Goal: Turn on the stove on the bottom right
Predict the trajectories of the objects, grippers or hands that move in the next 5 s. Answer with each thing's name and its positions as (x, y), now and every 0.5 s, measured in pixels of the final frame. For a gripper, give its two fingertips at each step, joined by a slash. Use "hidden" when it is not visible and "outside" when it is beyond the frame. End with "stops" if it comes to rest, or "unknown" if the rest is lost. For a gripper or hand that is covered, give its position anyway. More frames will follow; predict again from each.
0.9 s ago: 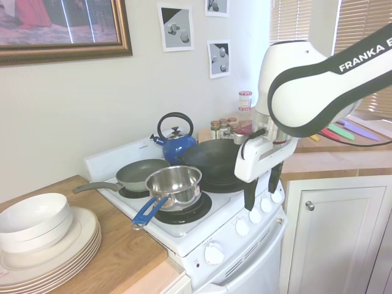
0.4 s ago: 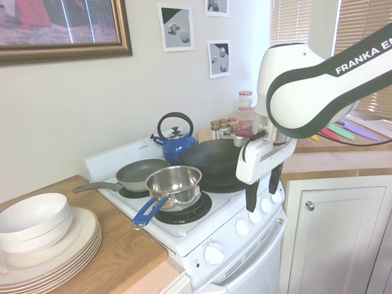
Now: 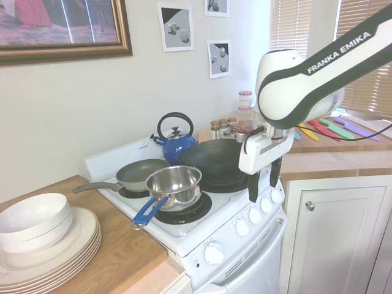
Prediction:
robot gripper: (254, 202)/(273, 187) (260, 199)/(276, 185) (267, 196)/(278, 186) (274, 193)/(280, 188) (277, 192)/(281, 189) (279, 192)/(282, 189) (279, 192)/(282, 190) (277, 194)/(279, 192) (274, 197)/(277, 195) (274, 200)/(277, 198) (277, 203)/(279, 201)

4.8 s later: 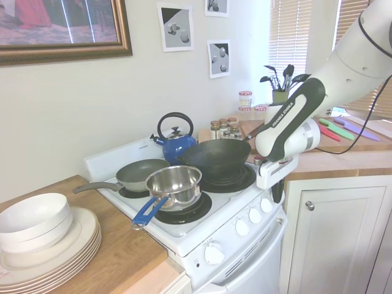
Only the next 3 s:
robot gripper: (277, 203)/(279, 201) (277, 204)/(279, 202) (277, 201)/(279, 199) (274, 199)/(276, 198) (268, 199)/(275, 195) (261, 200)/(274, 192) (257, 200)/(273, 190)

